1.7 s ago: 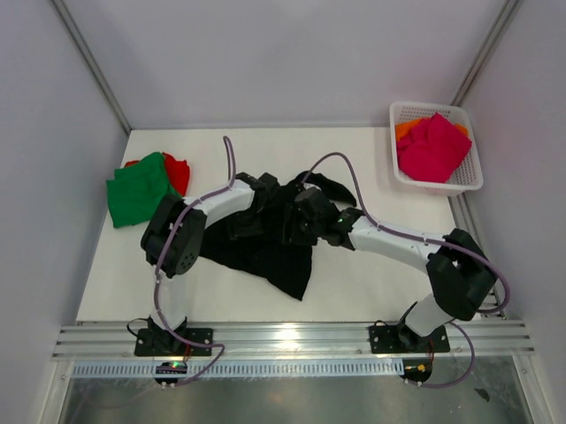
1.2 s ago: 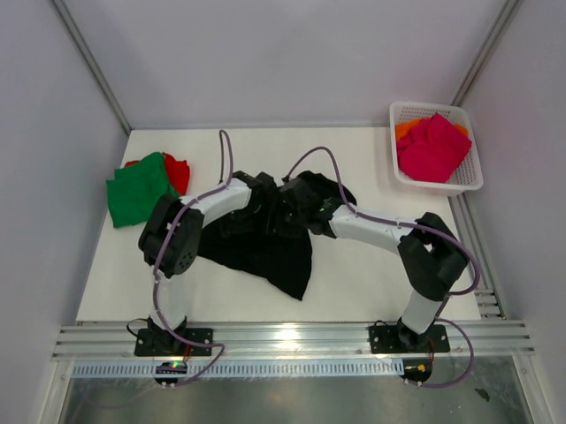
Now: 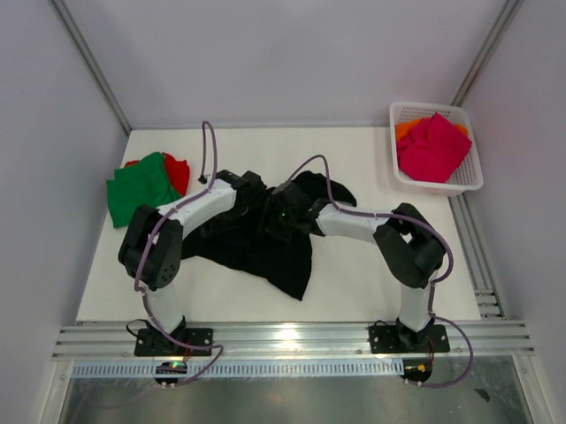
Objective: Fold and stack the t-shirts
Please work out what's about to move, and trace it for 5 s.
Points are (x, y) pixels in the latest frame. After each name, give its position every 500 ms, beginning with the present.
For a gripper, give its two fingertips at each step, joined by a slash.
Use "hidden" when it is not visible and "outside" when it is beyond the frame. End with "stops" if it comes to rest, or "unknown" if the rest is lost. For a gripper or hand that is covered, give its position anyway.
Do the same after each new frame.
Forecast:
black t-shirt: (270, 231) (270, 231) (272, 231) (279, 236) (288, 243) (293, 246) (295, 247) (298, 250) (299, 252) stops
robot's left gripper: (202, 235)/(216, 231) (200, 234)/(214, 230) (201, 237)/(216, 233) (204, 237)/(218, 233) (207, 238)/(221, 234) (217, 242)/(231, 239) (206, 240)/(219, 234) (198, 240)/(211, 235) (195, 236)/(208, 230) (198, 236)/(211, 230) (238, 207)/(253, 202)
robot's right gripper: (254, 234)/(268, 239) (261, 234)/(261, 234) (302, 211)/(302, 211) (342, 212)/(342, 212) (371, 237)/(371, 237) (374, 238)/(374, 238) (383, 245)/(383, 245) (392, 264)/(392, 264) (380, 251)/(392, 269) (369, 223)/(395, 246) (330, 216)/(361, 225)

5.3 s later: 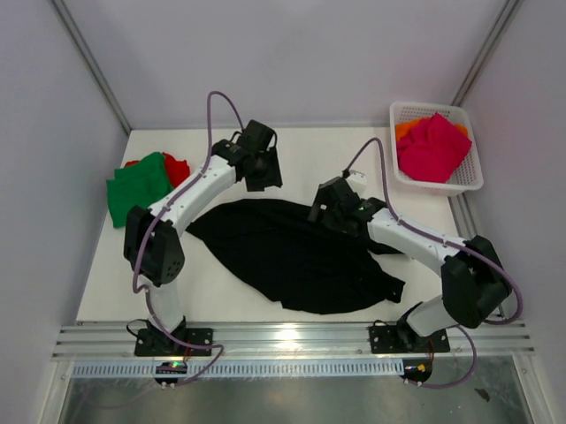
robot's left gripper: (265, 188)/(280, 185) (242, 182)/(259, 179) (232, 189)/(249, 187) (233, 192)/(250, 190) (230, 194)/(247, 192) (230, 194)/(247, 191) (228, 197)/(245, 194) (226, 199)/(243, 196) (223, 201)/(240, 199) (225, 204)/(241, 202) (227, 206)/(244, 204)
robot's right gripper: (315, 216)/(343, 225) (300, 203)/(321, 217) (297, 194)/(318, 208) (316, 199)/(336, 216) (314, 203)/(334, 219) (312, 193)/(332, 208) (311, 198)/(331, 213) (308, 195)/(326, 208) (314, 203)/(314, 203) (309, 198)/(325, 208) (316, 209)/(331, 220)

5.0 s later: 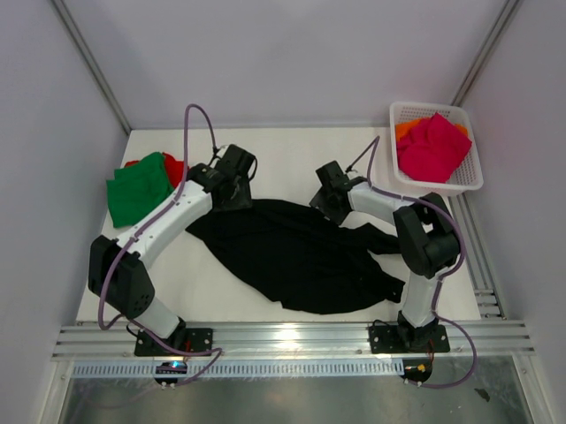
black t-shirt: (302, 254) (302, 254) (302, 254) (302, 254) (302, 254) (302, 254) (302, 253) (302, 248) (303, 242) stops
robot's left gripper: (227, 206)/(244, 204) (227, 209)/(243, 206) (226, 210)/(242, 208) (227, 212)/(244, 210) (226, 217)/(242, 214) (225, 218)/(241, 216) (224, 218)/(240, 216) (226, 220)/(242, 217) (228, 224)/(243, 221) (228, 233)/(244, 230) (237, 235)/(252, 232)
robot's right gripper: (316, 209)/(331, 220) (313, 201)/(328, 211) (314, 203)/(329, 212) (316, 206)/(331, 216) (308, 205)/(323, 215) (310, 209)/(314, 211) (311, 208)/(311, 208) (285, 164)/(285, 164) (279, 155)/(279, 155) (284, 142)/(286, 143) (291, 150)/(305, 154)

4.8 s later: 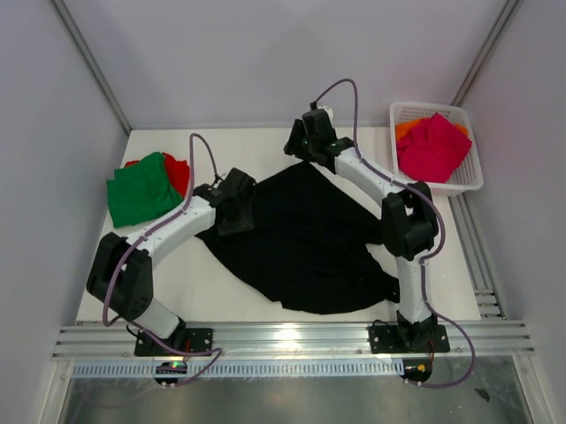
black t-shirt: (304, 241) (304, 241) (293, 240) (279, 238) (266, 237) (253, 236) stops
robot's left gripper: (233, 232)/(248, 229) (247, 231)/(261, 229) (269, 200)/(283, 198) (263, 205)/(277, 205) (214, 209)/(227, 205) (189, 217)/(201, 212) (190, 213)/(202, 208) (188, 223)/(201, 218) stops
robot's right gripper: (285, 149)/(299, 153) (291, 179)/(305, 182) (299, 211)/(313, 215) (305, 209)/(320, 213) (308, 210)/(322, 214) (303, 212)/(318, 216) (309, 218)/(325, 219) (322, 184)/(337, 187) (308, 176)/(322, 179) (301, 175)/(314, 177) (308, 177)/(321, 180)

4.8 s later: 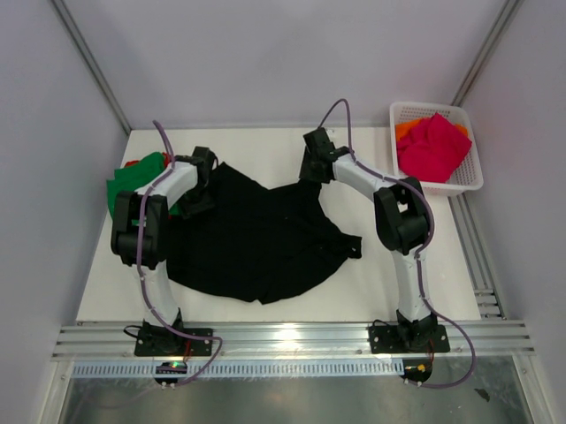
black t-shirt: (250, 236) (250, 236) (250, 236) (253, 230) (255, 224) (263, 214) (266, 203) stops
robot's right gripper: (305, 177)/(318, 179) (310, 179)/(324, 182) (315, 186)/(315, 186) (314, 173)/(314, 173) (315, 148)/(315, 148) (315, 131)/(315, 131) (299, 113)/(327, 114) (310, 160)/(338, 162) (300, 226)/(329, 226) (304, 246)/(333, 247) (299, 250)/(327, 253)

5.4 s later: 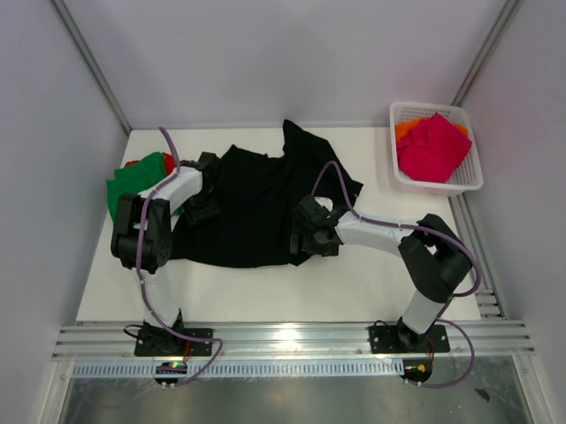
black t-shirt: (266, 201) (266, 202) (267, 204) (271, 208) (277, 218) (277, 219) (278, 219) (278, 219) (279, 220) stops
robot's left gripper: (197, 228)/(209, 222) (196, 228)/(209, 222) (197, 226)/(209, 220) (199, 221)/(211, 216) (200, 219)/(212, 214) (199, 221)/(211, 216) (199, 219)/(211, 214) (197, 217)/(210, 212) (197, 212)/(210, 207) stops
robot's right gripper: (296, 252)/(322, 254) (304, 254)/(304, 254) (312, 258)/(312, 258) (327, 263)/(327, 263) (346, 279)/(347, 279) (338, 274)/(358, 277) (316, 272)/(335, 273) (312, 279)/(330, 280) (323, 287)/(342, 288) (334, 297)/(354, 298) (338, 294)/(358, 295)

